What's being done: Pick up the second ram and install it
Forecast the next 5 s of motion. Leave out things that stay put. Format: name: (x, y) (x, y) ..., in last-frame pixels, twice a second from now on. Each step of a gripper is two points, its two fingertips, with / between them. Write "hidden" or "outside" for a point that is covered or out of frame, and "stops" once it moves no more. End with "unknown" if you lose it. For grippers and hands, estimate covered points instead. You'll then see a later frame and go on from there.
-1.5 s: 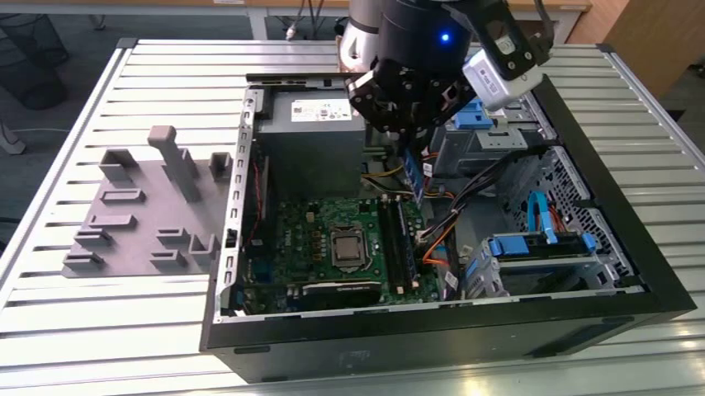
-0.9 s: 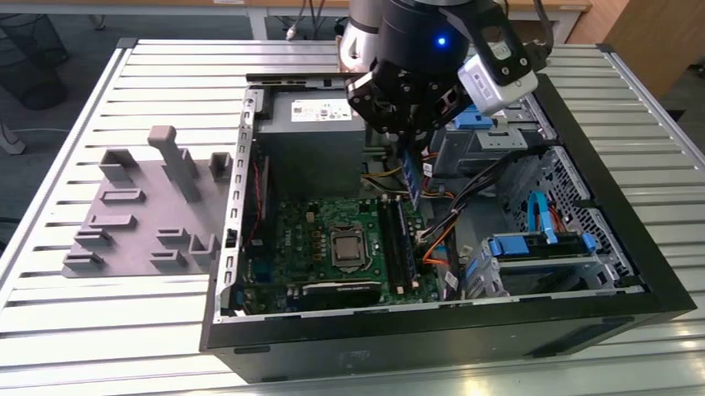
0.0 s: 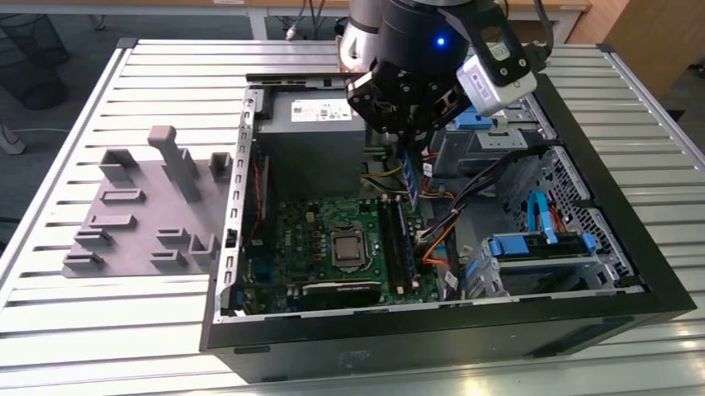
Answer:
blue RAM stick: (405, 154) (405, 155) (405, 156) (404, 156) (404, 157) (404, 158) (403, 161) (402, 164) (401, 168) stops

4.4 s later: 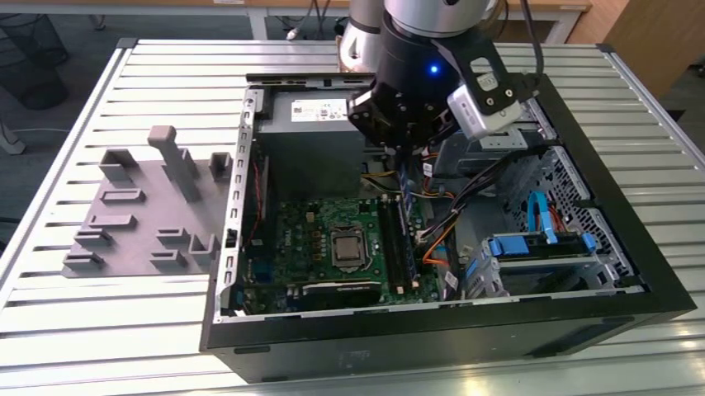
blue RAM stick: (401, 171) (401, 172) (400, 174) (400, 175) (400, 177) (400, 179) (400, 181) (400, 183) (400, 185) stops

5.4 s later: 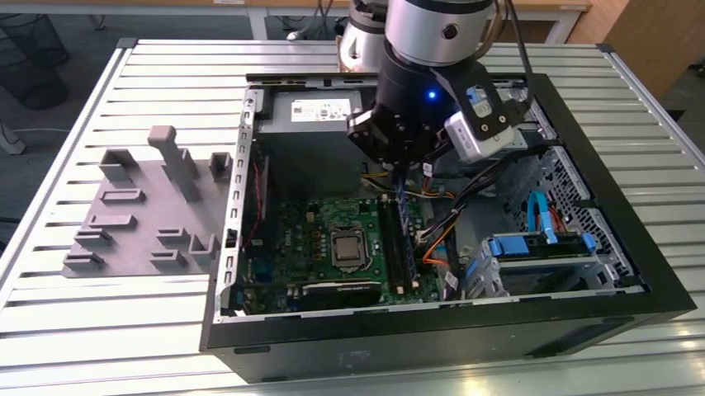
blue RAM stick: (400, 190) (400, 194) (400, 198) (400, 201) (400, 205) (400, 208) (400, 211) (400, 215) (400, 218) (400, 221) (399, 225)
gripper: (397, 182)/(394, 182) (398, 184)/(395, 184) (398, 187)/(394, 188) (397, 190)/(394, 191) (397, 193)/(394, 193) (397, 195)/(394, 196) (397, 198)/(394, 198) (397, 200)/(394, 200) (397, 202)/(394, 202) stops

